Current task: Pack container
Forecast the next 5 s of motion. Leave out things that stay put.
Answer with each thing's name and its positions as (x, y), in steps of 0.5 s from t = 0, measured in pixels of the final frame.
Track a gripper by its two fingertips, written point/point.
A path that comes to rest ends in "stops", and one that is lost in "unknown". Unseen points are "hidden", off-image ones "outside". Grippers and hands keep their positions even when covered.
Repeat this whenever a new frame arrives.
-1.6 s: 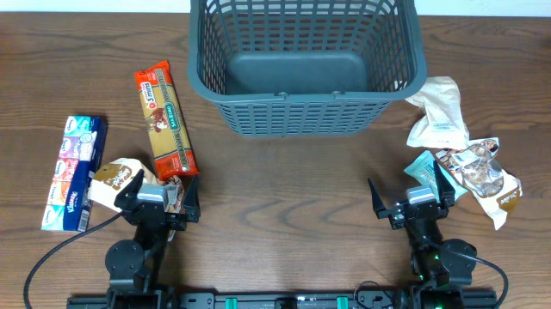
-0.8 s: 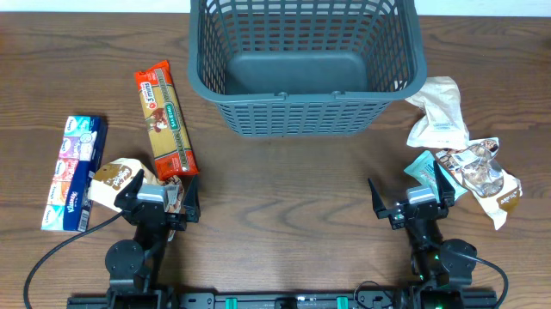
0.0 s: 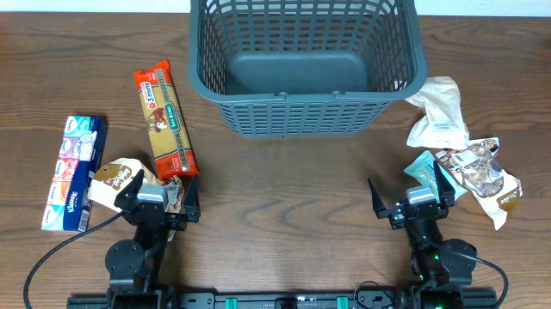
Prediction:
robot's left gripper: (145, 171)/(192, 177) (145, 171)/(192, 177) (145, 171)/(192, 177) (145, 170)/(192, 176) (141, 165)/(190, 172) (148, 157)/(199, 173) (164, 147)/(212, 173) (228, 98)/(269, 135) (243, 95)/(280, 134) (239, 107)/(277, 139) (221, 126)/(259, 153)
robot's right gripper: (376, 179)/(423, 166) (376, 179)/(423, 166) (376, 179)/(423, 166) (376, 179)/(423, 166) (374, 177)/(416, 168) (374, 184)/(417, 165) (375, 184)/(417, 165) (384, 196)/(430, 177) (385, 206)/(434, 188) (395, 193)/(444, 190) (416, 181)/(472, 179)

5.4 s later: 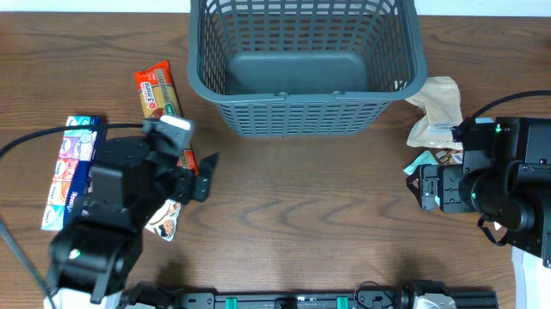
blue Kleenex tissue multipack: (74, 173) (74, 173) hidden (74, 173) (74, 173) (74, 173) (74, 173) (75, 170) (70, 104) (62, 9) (232, 9)
robot's left gripper: (161, 138)/(211, 155) (141, 183)/(191, 196) (122, 171)/(172, 171) (68, 137)/(118, 135) (36, 142)/(85, 144) (39, 147)/(85, 148) (58, 152)/(100, 153) (79, 152)/(82, 152) (18, 58)/(24, 58) outside outside
robot's right gripper: (417, 179)/(473, 178) (416, 178)/(471, 176) (416, 173)/(472, 172) (416, 174)/(471, 173) (415, 171)/(470, 169) (417, 163)/(471, 161) (417, 164)/(472, 163) (417, 168)/(472, 167) (417, 169)/(472, 168) (417, 169)/(471, 170) (415, 175)/(469, 176)

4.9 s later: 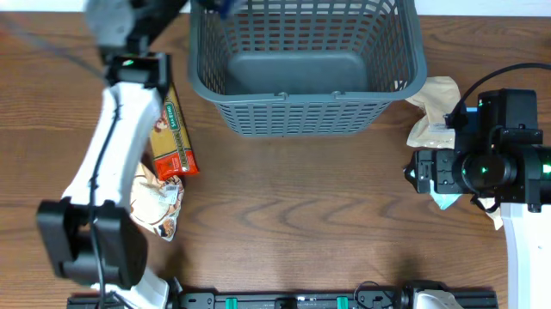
blue Kleenex tissue multipack: (220, 3) (280, 36) (283, 58) (307, 77) stops
orange spaghetti packet: (166, 120) (166, 120) (166, 120) (166, 120) (166, 120) (166, 120) (166, 120) (166, 120) (166, 120) (149, 96) (103, 39)
robot's left gripper: outside (283, 4)/(285, 7) outside/(289, 29) outside/(266, 19) (112, 57)/(144, 52) (95, 110)/(138, 102) (129, 102)/(167, 86) (141, 121)/(176, 105) (151, 123)/(171, 117) (149, 104)/(152, 103) outside

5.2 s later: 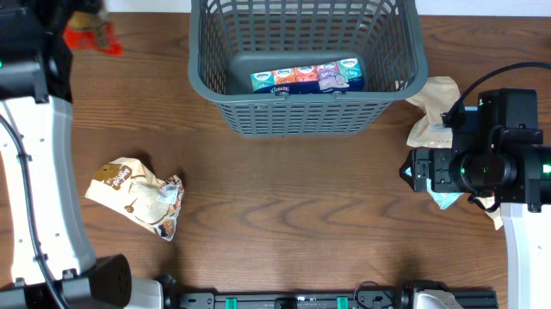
orange spaghetti packet: (84, 15) (181, 26) (279, 37) (311, 82) (317, 96) (315, 101) stops
cream and brown printed food bag: (139, 196) (139, 196) (139, 196) (139, 196) (139, 196) (139, 196) (139, 196) (139, 196) (139, 196) (140, 196) (139, 180)
robot's left gripper: outside outside (289, 25)/(290, 29) outside/(296, 36) outside (68, 124)/(112, 96) (121, 194)/(137, 154) (152, 198)/(168, 162) (146, 204)/(164, 171) (149, 210)/(166, 177) (153, 195)/(154, 194)

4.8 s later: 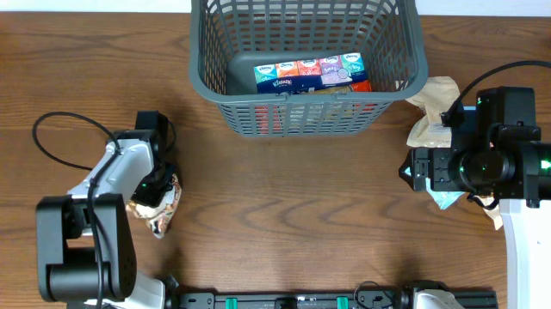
cream and brown printed food bag: (141, 197) (135, 148) hidden hidden (275, 27) (289, 55) (292, 60) stops
robot's left gripper: (154, 197)/(155, 195) (147, 148)/(148, 147) (89, 0)/outside outside (276, 32)/(278, 33) (272, 27)/(294, 43) (165, 11)/(218, 20) (96, 55)/(154, 54) (95, 60)/(152, 60) stops
robot's right gripper: (409, 171)/(462, 172) (409, 174)/(462, 176) (409, 173)/(462, 177) (409, 174)/(461, 180) (409, 178)/(461, 185) (409, 171)/(461, 177) (412, 104)/(463, 109) (408, 143)/(452, 151) (453, 151)/(496, 168) (456, 134)/(495, 138) (431, 135)/(466, 135)

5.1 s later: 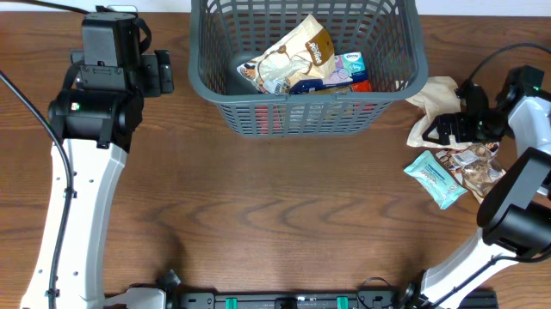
plain off-white pouch: (438, 114) (438, 114) (438, 114) (439, 111) (437, 86) (432, 47) (415, 15) (350, 20) (309, 55) (308, 63) (307, 70)
robot's left gripper: (98, 60)/(155, 60) (105, 64)/(161, 65) (105, 64)/(161, 65) (105, 64)/(161, 65) (105, 64)/(161, 65) (104, 59)/(160, 60) (104, 57)/(160, 58) (105, 62)/(161, 65) (105, 62)/(161, 65) (106, 61)/(162, 67) (55, 84)/(107, 68)
robot's right gripper: (429, 134)/(464, 134) (430, 122)/(465, 122) (424, 123)/(457, 126) (425, 124)/(434, 126) (430, 126)/(432, 126) (507, 30)/(509, 30) (397, 10)/(399, 9) (340, 27)/(342, 26) (312, 47)/(346, 35) (383, 34)/(436, 18) (465, 105)/(528, 115)

